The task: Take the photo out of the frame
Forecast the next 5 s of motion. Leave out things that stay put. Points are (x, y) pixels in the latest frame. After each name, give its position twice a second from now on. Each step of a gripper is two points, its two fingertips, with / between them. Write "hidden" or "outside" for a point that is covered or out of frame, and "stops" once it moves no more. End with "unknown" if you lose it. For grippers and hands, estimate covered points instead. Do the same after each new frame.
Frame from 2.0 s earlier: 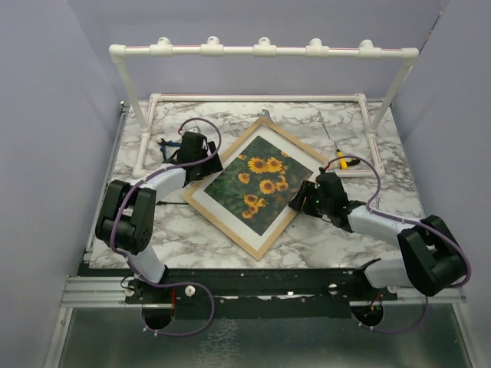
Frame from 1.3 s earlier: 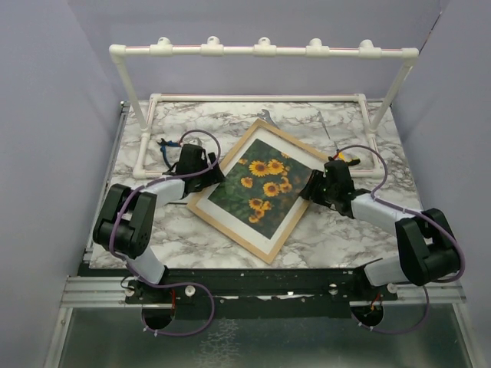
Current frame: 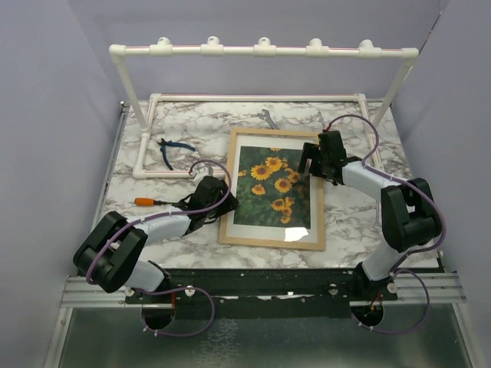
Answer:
robot's left gripper: (225, 208)/(238, 202) (223, 209)/(236, 203) (212, 210)/(229, 206) (215, 209)/(229, 207) (224, 209)/(229, 208) (226, 206)/(229, 206) (226, 207)/(229, 207) (226, 206)/(229, 206) (226, 206)/(230, 205) (233, 200)/(234, 200) (226, 201)/(240, 200)
robot's right gripper: (299, 168)/(321, 173) (308, 172)/(331, 177) (313, 194)/(332, 199) (314, 197)/(328, 201) (319, 199)/(323, 200) (322, 198)/(325, 199) (314, 197)/(331, 201) (306, 201)/(329, 206) (303, 206)/(325, 212) (304, 207)/(328, 213) (307, 194)/(328, 197)

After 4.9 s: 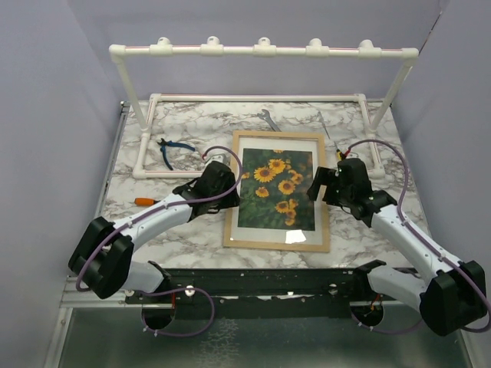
wooden picture frame: (278, 189) (278, 189) (278, 189) (278, 189) (278, 190) (278, 190) (278, 190) (278, 191) (279, 190) (278, 186) (259, 186)
robot's left gripper: (226, 201)/(239, 199) (225, 202)/(236, 201) (228, 200)/(235, 199) (231, 201)/(233, 201) (231, 197)/(234, 197) (230, 197)/(232, 197) (230, 198)/(232, 198) (230, 199)/(232, 199) (231, 198)/(233, 198) (231, 194)/(233, 194) (208, 196)/(210, 195)
robot's right gripper: (308, 192)/(332, 197) (297, 208)/(297, 208) (280, 220)/(280, 220) (279, 224)/(279, 224) (279, 226)/(279, 226) (281, 217)/(285, 216) (308, 196)/(326, 198) (318, 196)/(334, 200) (322, 197)/(327, 198) (325, 188)/(330, 188) (302, 190)/(307, 190)

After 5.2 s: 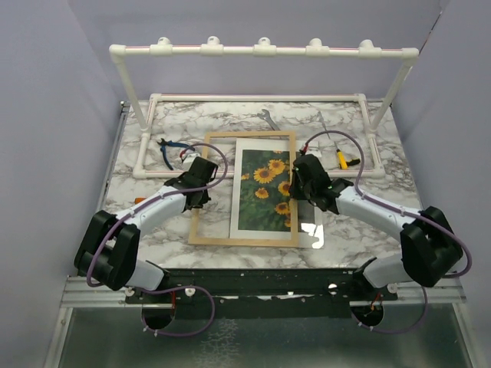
wooden picture frame: (246, 187) (229, 192) (221, 197) (220, 195) (220, 195) (220, 195) (220, 195) (217, 195) (213, 195) stops
white mat board: (276, 190) (277, 192) (277, 195) (277, 195) (277, 195) (277, 195) (277, 195) (274, 195) (270, 196) (269, 196) (266, 195)
clear glazing sheet: (277, 191) (277, 192) (278, 195) (278, 195) (278, 195) (277, 195) (277, 195) (274, 195) (270, 196) (269, 196) (266, 195)
robot's left gripper: (197, 197)/(200, 197) (178, 195)/(199, 188) (178, 191)/(200, 182) (187, 186)/(207, 177) (211, 194)/(225, 190) (215, 202)/(227, 199) (217, 201)/(230, 198) (218, 200)/(230, 197) (219, 200)/(231, 197) (235, 203)/(248, 201) (249, 204)/(261, 204)
robot's right gripper: (290, 190)/(295, 190) (271, 196)/(275, 196) (265, 193)/(269, 194) (255, 189)/(273, 192) (293, 183)/(312, 189) (307, 208)/(328, 218) (307, 215)/(327, 226) (303, 217)/(322, 227) (300, 220)/(317, 229) (299, 220)/(318, 229) (296, 218)/(315, 226)

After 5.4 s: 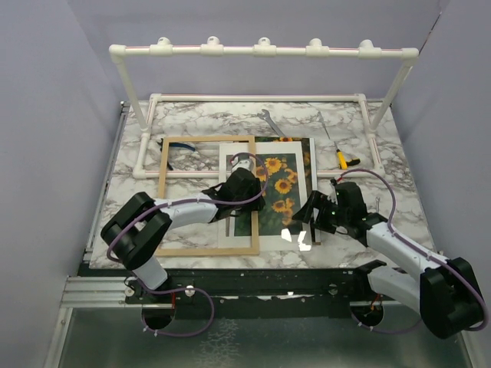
robot's left gripper: (253, 203)/(264, 203) (264, 201)/(272, 201) (276, 201)/(283, 201) (268, 192)/(276, 193) (217, 192)/(227, 190) (199, 198)/(210, 194) (201, 198)/(212, 195) (206, 196)/(218, 192) stops
robot's right gripper: (294, 217)/(311, 225) (290, 217)/(306, 224) (292, 217)/(309, 224) (307, 192)/(326, 200) (305, 188)/(320, 196) (303, 186)/(317, 194) (308, 201)/(325, 210) (309, 216)/(325, 228) (308, 223)/(323, 236) (305, 228)/(319, 241) (305, 227)/(319, 241)

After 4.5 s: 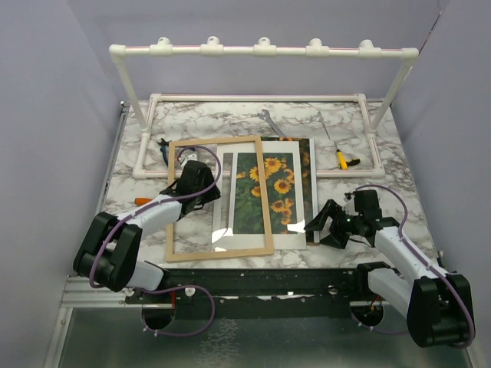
sunflower photo: (274, 188) (274, 188) (274, 188) (274, 188) (274, 188) (274, 188) (274, 188) (275, 186) (279, 186) (283, 187) (287, 187)
robot's left gripper: (206, 195)/(218, 191) (206, 196)/(218, 192) (207, 196)/(218, 192) (207, 196)/(218, 192) (207, 196)/(218, 192) (206, 196)/(219, 192) (214, 192)/(226, 188) (218, 194)/(228, 191) (220, 194)/(228, 192) (223, 193)/(230, 191) (225, 189)/(231, 187)
robot's right gripper: (305, 228)/(319, 241) (305, 227)/(319, 241) (304, 229)/(319, 243) (304, 227)/(317, 241) (304, 226)/(312, 235) (304, 222)/(310, 226) (305, 216)/(309, 218) (309, 209)/(310, 210) (317, 207)/(317, 207) (327, 202)/(327, 202) (330, 203)/(330, 203)

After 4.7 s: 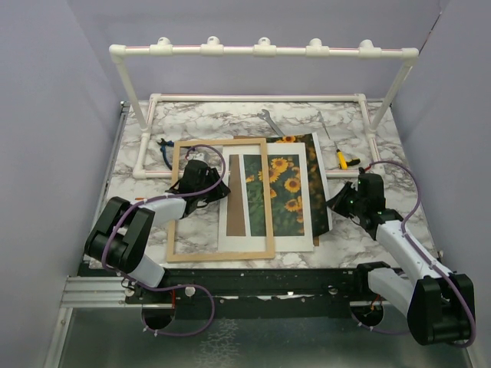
sunflower photo: (285, 187) (289, 186) (293, 186) (301, 186) (319, 187) (350, 188) (373, 188) (371, 189) stops
robot's left gripper: (223, 192)/(230, 190) (226, 188)/(232, 186) (228, 185)/(233, 183) (230, 184)/(234, 182) (230, 183)/(234, 182) (227, 181)/(232, 179) (222, 177)/(227, 175) (199, 178)/(212, 171) (184, 188)/(200, 179) (177, 190)/(194, 181) (173, 191)/(190, 181)
robot's right gripper: (328, 203)/(328, 203) (333, 199)/(333, 199) (337, 200)/(337, 200) (347, 196)/(347, 196) (371, 184)/(371, 184) (409, 189)/(409, 189) (412, 181)/(422, 197) (368, 154)/(385, 166) (264, 182)/(283, 183) (263, 186)/(276, 187) (266, 186)/(270, 186)

